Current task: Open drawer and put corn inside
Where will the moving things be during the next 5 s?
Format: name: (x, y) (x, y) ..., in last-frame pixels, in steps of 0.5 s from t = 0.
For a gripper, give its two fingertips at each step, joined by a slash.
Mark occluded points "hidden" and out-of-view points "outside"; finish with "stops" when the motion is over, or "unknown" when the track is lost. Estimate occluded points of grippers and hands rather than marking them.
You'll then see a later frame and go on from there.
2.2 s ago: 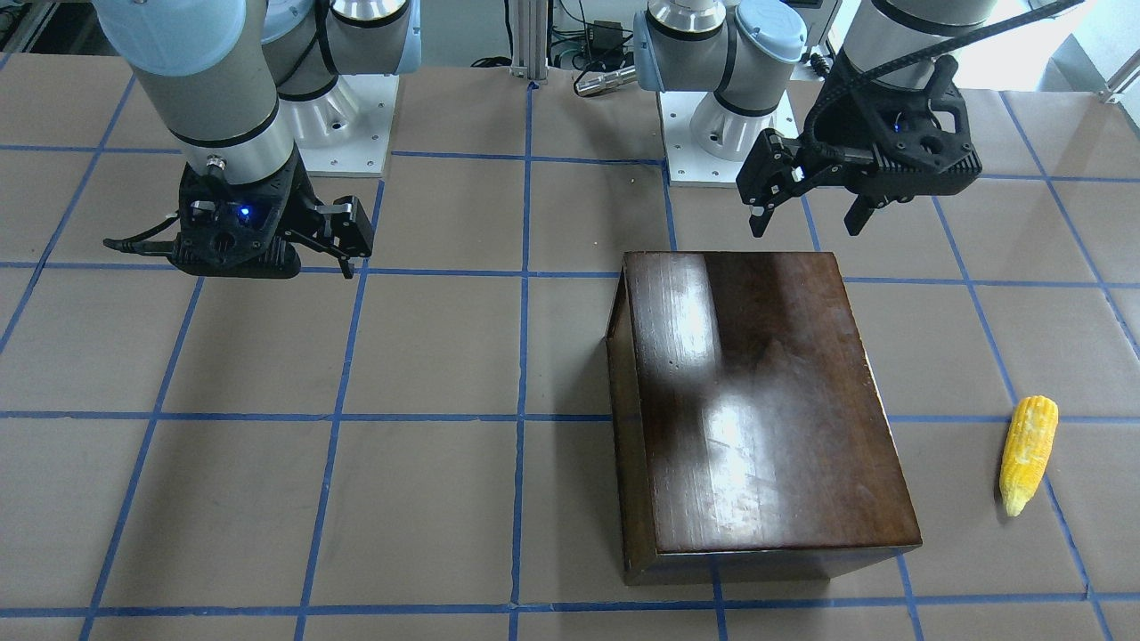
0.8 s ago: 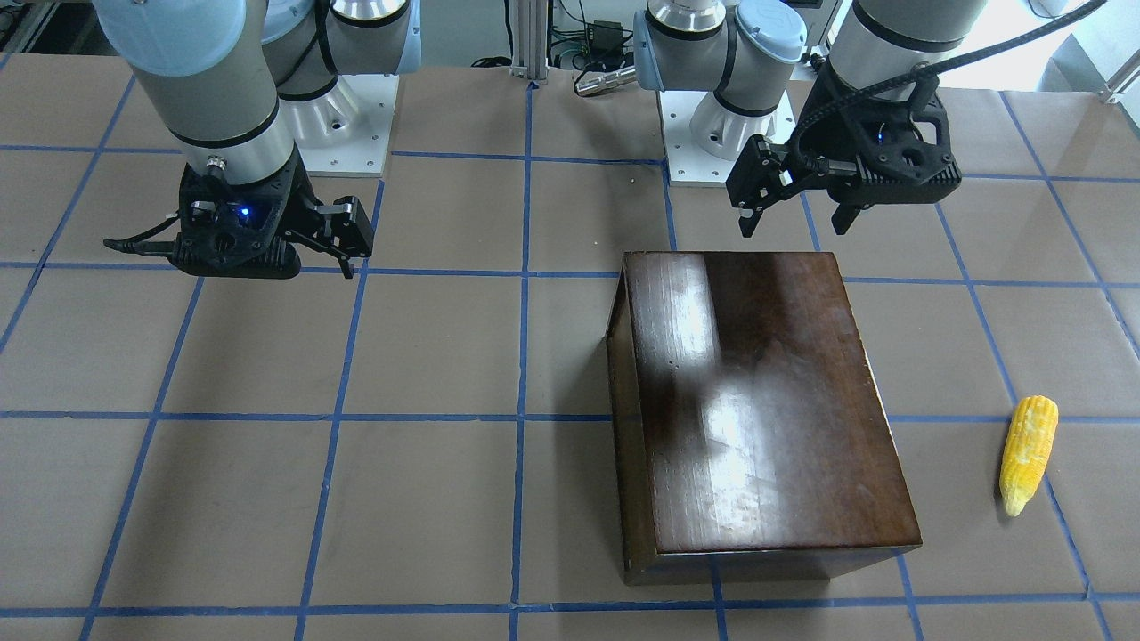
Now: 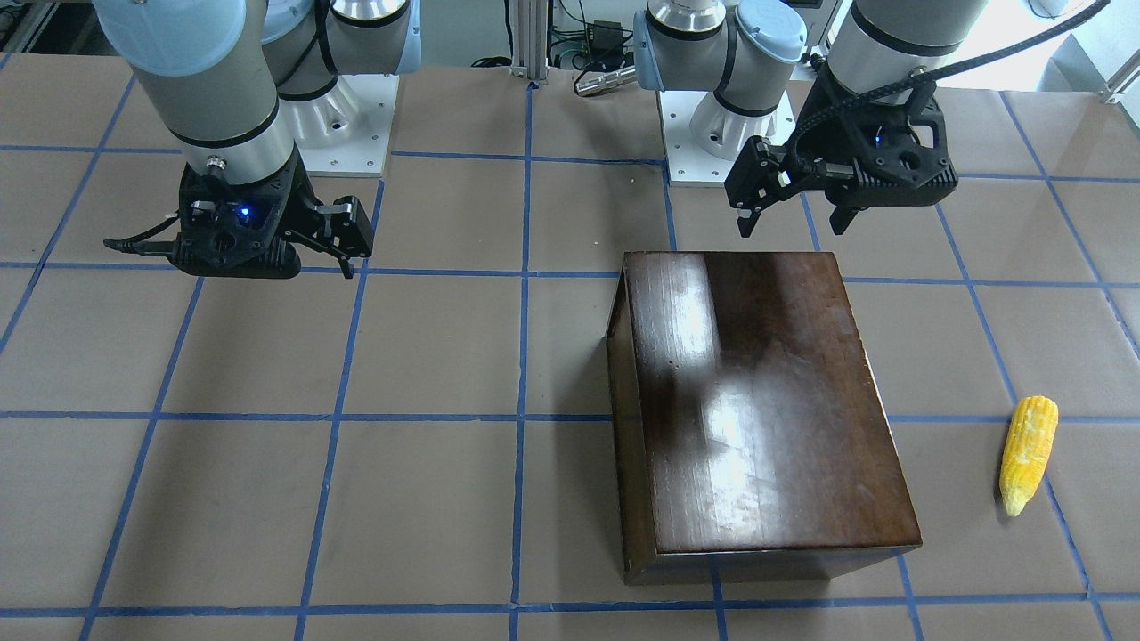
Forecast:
robot's left gripper: (828, 231)/(744, 232) (836, 230)/(752, 232) (884, 227)/(801, 229) (948, 266)/(875, 263) (972, 314)/(907, 307) (959, 358)/(902, 352) (945, 379)/(891, 372) (918, 393)/(868, 385) (915, 399)/(865, 392) (910, 402)/(860, 395) (903, 404)/(854, 397)

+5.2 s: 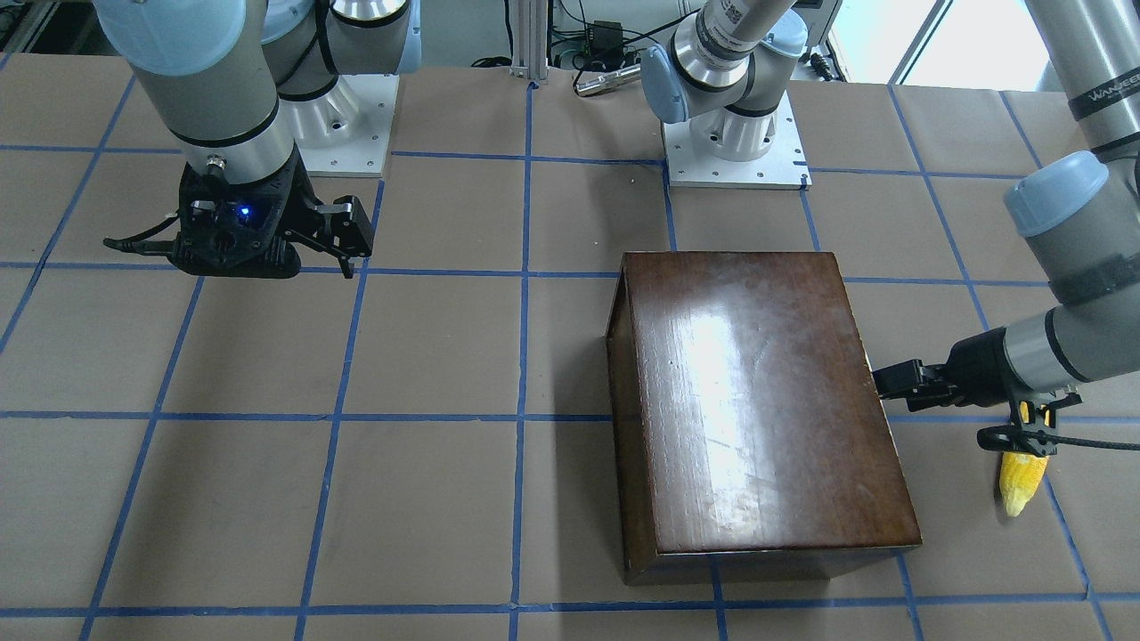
wooden drawer with white handle: hidden hidden (771, 406) (791, 406) (816, 406) (842, 406) (855, 406) (863, 405) stops
robot's left gripper: (902, 404)/(853, 398) (900, 405)/(852, 399) (913, 405)/(865, 398) (935, 401)/(888, 395) (955, 395)/(910, 392) (970, 392)/(927, 389) (983, 388)/(942, 385) (992, 384)/(951, 383) (1019, 377)/(973, 376) (1071, 372)/(1012, 365) (1095, 408)/(1029, 388)

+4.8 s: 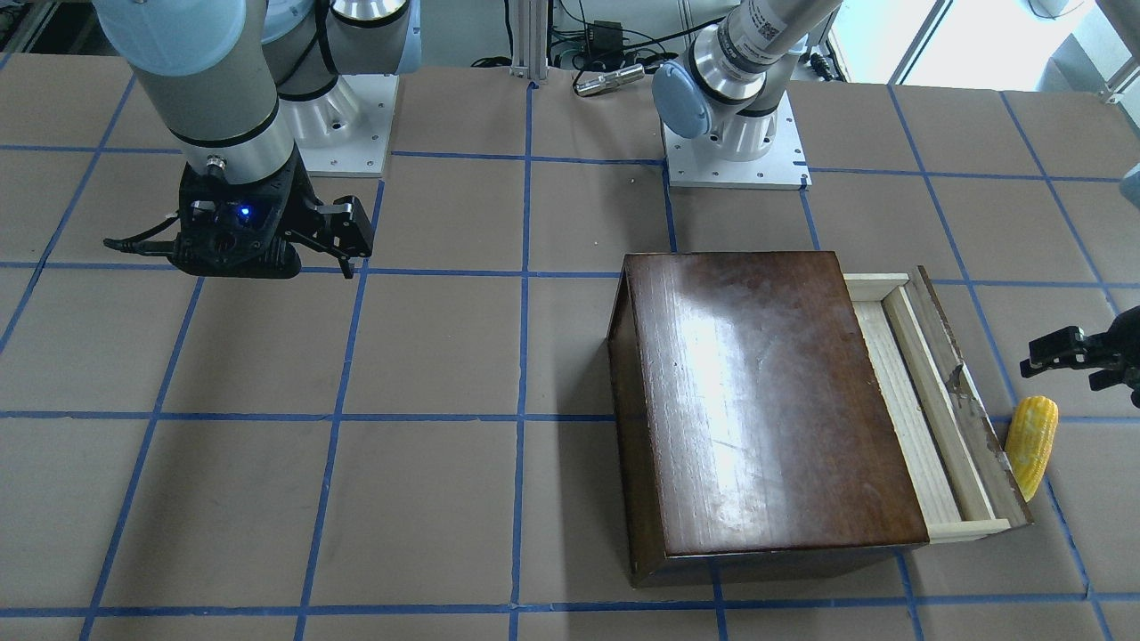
yellow corn cob: (1028, 454) (1028, 454) (1028, 454) (1028, 454) (1028, 454) (1048, 445) (1074, 433) (1099, 422) (1066, 392) (1031, 365) (971, 365)
robot's left gripper: (1086, 387)/(1022, 374) (1087, 424)/(1022, 400) (1068, 445)/(1007, 414) (1057, 451)/(1000, 420) (1037, 448)/(1006, 430) (1031, 444)/(1013, 434) (1053, 442)/(1033, 431) (1102, 403)/(1081, 394) (1089, 351)/(1064, 343) (1019, 337)/(995, 336) (956, 341)/(935, 343)

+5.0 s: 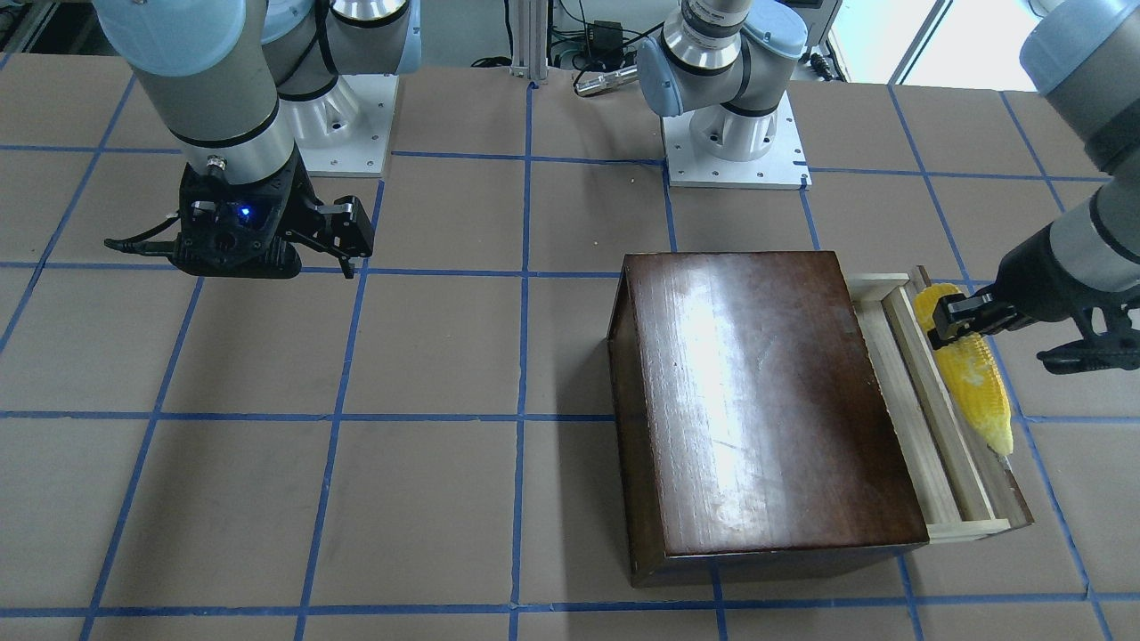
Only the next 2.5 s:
yellow corn cob: (967, 365) (942, 372) (918, 379) (906, 383) stops
robot's left gripper: (952, 341)/(932, 343) (913, 350)/(894, 351) (923, 355)/(878, 356) (953, 342)/(889, 344) (914, 284)/(831, 284) (855, 228)/(765, 222)

